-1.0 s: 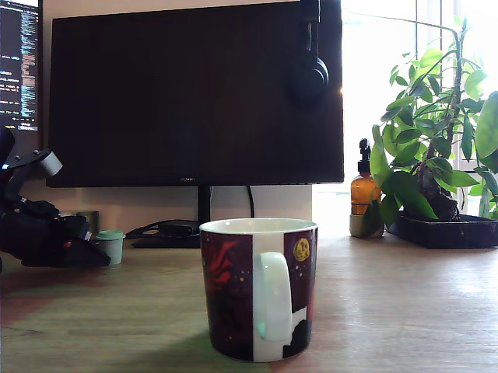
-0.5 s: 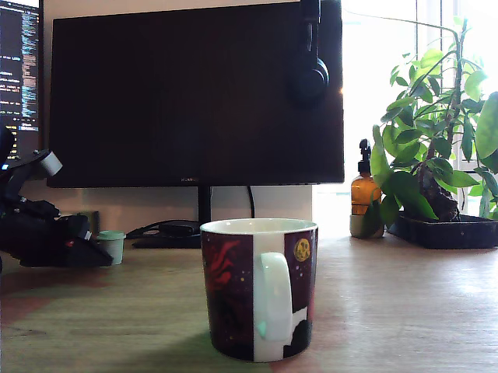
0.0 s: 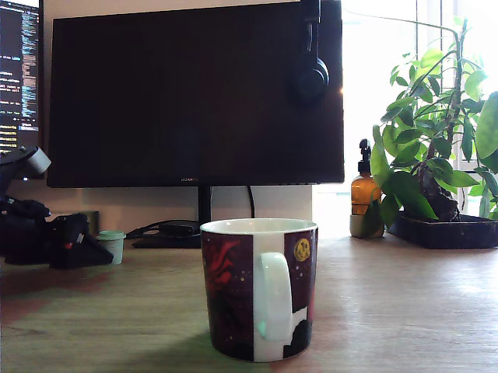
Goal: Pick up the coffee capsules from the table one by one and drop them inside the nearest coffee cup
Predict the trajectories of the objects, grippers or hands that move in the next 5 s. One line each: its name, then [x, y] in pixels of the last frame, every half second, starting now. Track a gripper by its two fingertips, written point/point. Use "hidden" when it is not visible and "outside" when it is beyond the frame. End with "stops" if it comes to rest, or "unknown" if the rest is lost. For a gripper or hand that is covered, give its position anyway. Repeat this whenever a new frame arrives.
mint green coffee capsule: [111, 247] [111, 247] [111, 247] [111, 247] [111, 247] [113, 248] [117, 230] [122, 199] [127, 184] [135, 170] [146, 151]
gripper: [85, 262]/[112, 262] [91, 249]/[118, 250] [98, 241]/[125, 242] [111, 244]/[137, 244] [113, 252]/[136, 252] [117, 257]/[129, 257] [124, 250]/[135, 249] [130, 215]/[140, 212] [135, 193]/[145, 190] [128, 174]/[138, 169] [140, 154]/[148, 146]

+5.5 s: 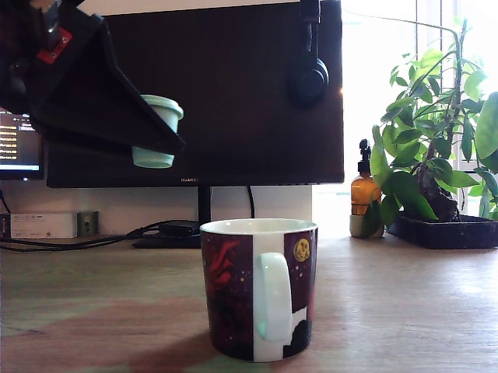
mint green coffee capsule: [156, 131] [163, 131] [183, 143] [213, 165] [241, 188] [263, 207] hidden hidden hidden hidden hidden
gripper: [165, 155]/[173, 144] [170, 156]/[178, 146] [174, 163]/[184, 156] [217, 186]/[230, 181] [268, 200]/[285, 197] [265, 228]/[281, 229] [258, 228]/[284, 231] [250, 221]/[288, 226] [193, 145]/[200, 144] [119, 94]/[119, 94] [60, 105]/[60, 105]

